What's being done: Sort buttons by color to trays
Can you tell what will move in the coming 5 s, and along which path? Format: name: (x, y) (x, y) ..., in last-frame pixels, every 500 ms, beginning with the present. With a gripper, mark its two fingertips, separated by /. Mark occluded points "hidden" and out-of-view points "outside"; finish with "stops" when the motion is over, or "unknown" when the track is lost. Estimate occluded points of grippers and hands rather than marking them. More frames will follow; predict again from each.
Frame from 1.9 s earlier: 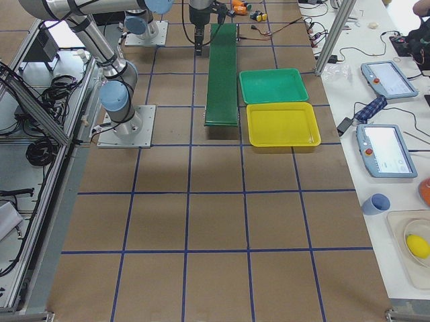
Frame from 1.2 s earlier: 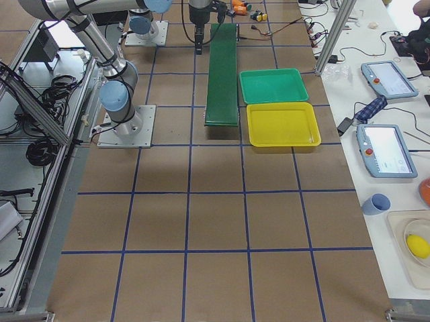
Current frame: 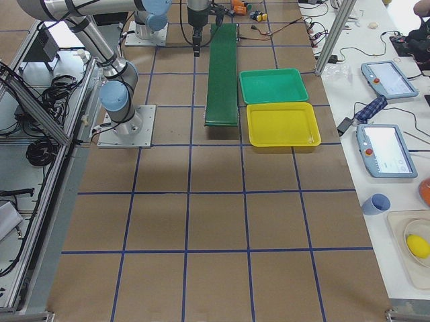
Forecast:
plain orange cylinder: (237, 3) hidden hidden hidden hidden (222, 24) (223, 27) (223, 30) (222, 32) stops
robot's left gripper: outside (243, 2)/(235, 6) (241, 5)/(236, 7) outside (231, 7)/(226, 9) (224, 21)/(217, 21) (225, 26)/(218, 26) (235, 16)/(223, 18) outside/(234, 4) outside/(240, 5) (243, 5)/(240, 11)

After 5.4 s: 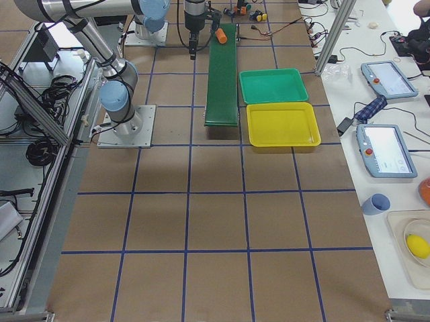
plain orange cylinder: (221, 36) (220, 37) (220, 39) (220, 41) (220, 43) (221, 45) (221, 46) (222, 48) (222, 50) (222, 52) (222, 54)
orange cylinder with white print: (240, 10) (239, 6) (234, 11) (228, 17) (222, 23) (222, 28) (222, 30) (222, 32) (222, 34) (222, 36) (222, 37)
robot's left gripper: (242, 10)/(239, 15) (242, 9)/(240, 12) (236, 9)/(232, 10) (225, 18)/(219, 18) (224, 24)/(217, 24) (228, 25)/(218, 26) (238, 6)/(228, 10) (234, 4)/(229, 9) (236, 10)/(233, 16) (234, 14)/(231, 18) (231, 13)/(230, 15)

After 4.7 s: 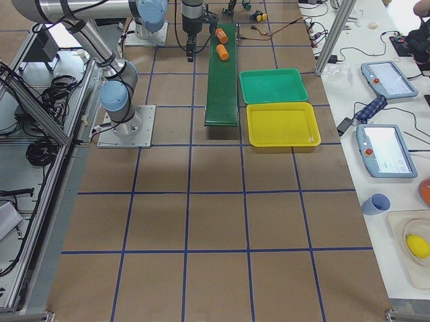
plain orange cylinder: (222, 52) (222, 54) (222, 56) (222, 58) (222, 60) (222, 63) (222, 65) (222, 67) (222, 69) (222, 72) (222, 74)
orange cylinder with white print: (222, 36) (222, 38) (222, 39) (222, 41) (221, 43) (221, 45) (221, 47) (221, 49) (221, 51) (221, 54) (221, 56)
green push button: (228, 12) (226, 18) (224, 25) (223, 29) (223, 31) (222, 33) (222, 35) (222, 37) (221, 39) (221, 41) (221, 43)
green push button: (247, 6) (247, 6) (247, 6) (247, 6) (247, 6) (247, 6) (247, 6) (246, 6) (241, 7) (236, 9) (232, 12)
robot's left gripper: (232, 15)/(231, 18) (231, 14)/(230, 16) (226, 25)/(226, 28) (228, 24)/(229, 29) (247, 3)/(245, 9) outside/(245, 1) (249, 1)/(241, 5) (249, 5)/(242, 8) (247, 7)/(244, 8) (240, 7)/(237, 8) (228, 16)/(227, 18)

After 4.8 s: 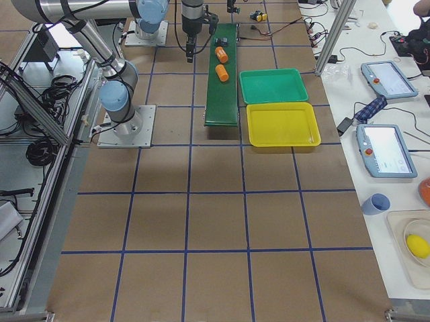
plain orange cylinder: (222, 73) (222, 75) (222, 78) (222, 80) (222, 82) (222, 84) (223, 87) (223, 89) (223, 91) (223, 94) (223, 96)
orange cylinder with white print: (221, 55) (221, 57) (221, 59) (221, 61) (221, 63) (222, 65) (222, 67) (223, 69) (223, 71) (222, 74) (222, 76)
green push button: (221, 42) (221, 44) (221, 46) (221, 48) (221, 50) (221, 52) (221, 54) (221, 56) (221, 58) (220, 60) (220, 63)
green push button: (233, 9) (230, 16) (228, 22) (225, 28) (224, 31) (225, 33) (225, 35) (225, 37) (225, 39) (225, 41) (225, 43)
robot's left gripper: (232, 12)/(230, 13) (222, 21)/(222, 24) (222, 25)/(222, 28) (223, 27)/(223, 31) (237, 8)/(235, 15) outside/(254, 3) (263, 2)/(258, 8) (261, 10)/(255, 14) (262, 12)/(256, 15) stops
robot's right gripper: (192, 49)/(190, 62) (193, 49)/(191, 62) (194, 49)/(192, 62) (197, 51)/(195, 64) (201, 55)/(199, 68) (207, 55)/(205, 69) (216, 52)/(216, 66) (219, 47)/(219, 59) (219, 45)/(219, 56) (219, 48)/(219, 59) (219, 50)/(219, 61)

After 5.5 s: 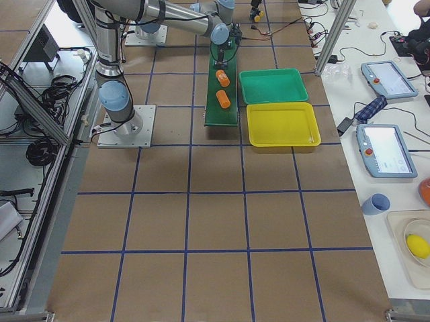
plain orange cylinder: (223, 99) (223, 102) (223, 104) (223, 107) (223, 110) (223, 113) (223, 116) (222, 119) (226, 133) (230, 149) (228, 151)
orange cylinder with white print: (222, 78) (222, 80) (222, 83) (222, 85) (222, 88) (222, 91) (222, 93) (222, 96) (223, 98) (223, 101) (223, 104)
green push button: (220, 65) (223, 64) (225, 63) (239, 64) (256, 69) (260, 79) (261, 86) (260, 91) stops
green push button: (225, 45) (225, 47) (225, 49) (224, 51) (224, 53) (224, 55) (224, 58) (224, 60) (224, 62) (224, 64) (224, 67)
yellow push button: (257, 13) hidden hidden hidden hidden (225, 33) (225, 34) (224, 36) (224, 38) (223, 41) (223, 43)
robot's left gripper: (256, 13)/(254, 13) (240, 13)/(239, 15) (229, 22)/(229, 24) (222, 26)/(222, 28) (224, 27)/(224, 31) (239, 8)/(237, 14) (254, 5)/(247, 10) (259, 11)/(248, 13) (259, 15)/(248, 18) (254, 18)/(249, 19) (246, 13)/(244, 15)
robot's right gripper: (219, 56)/(219, 66) (220, 63)/(220, 73) (221, 65)/(220, 70) (240, 61)/(239, 66) (259, 69)/(259, 74) (262, 80)/(262, 85) (260, 85)/(260, 90) (260, 85)/(260, 91) (261, 76)/(261, 87) (245, 60)/(245, 72) (230, 53)/(228, 65)

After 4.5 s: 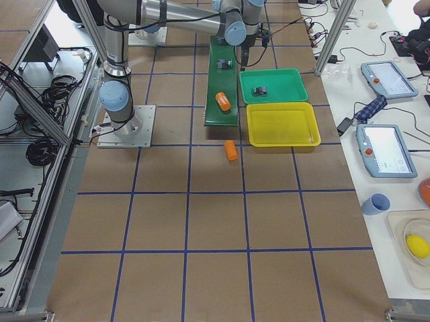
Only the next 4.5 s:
orange cylinder with white print: (223, 101) (223, 104) (223, 107) (223, 110) (223, 113) (223, 116) (224, 123) (232, 141) (243, 144) (244, 144)
green push button: (224, 64) (224, 67) (224, 69) (224, 72) (224, 74) (232, 71) (242, 69) (256, 73) (259, 82) (260, 80)
yellow push button: (223, 41) (223, 43) (223, 45) (223, 47) (223, 49) (223, 51) (223, 53) (223, 55) (223, 58) (223, 60)
robot's left gripper: (254, 18)/(249, 19) (245, 13)/(243, 15) (231, 15)/(231, 18) (223, 24)/(224, 28) (222, 28)/(223, 32) (227, 19)/(227, 27) (227, 4)/(226, 12) outside/(223, 4) stops
robot's right gripper: (243, 59)/(243, 71) (229, 53)/(227, 64) (224, 57)/(222, 68) (222, 65)/(220, 75) (221, 69)/(220, 77) (226, 72)/(225, 76) (242, 66)/(241, 70) (255, 71)/(255, 75) (257, 75)/(257, 80) (257, 70)/(257, 81)

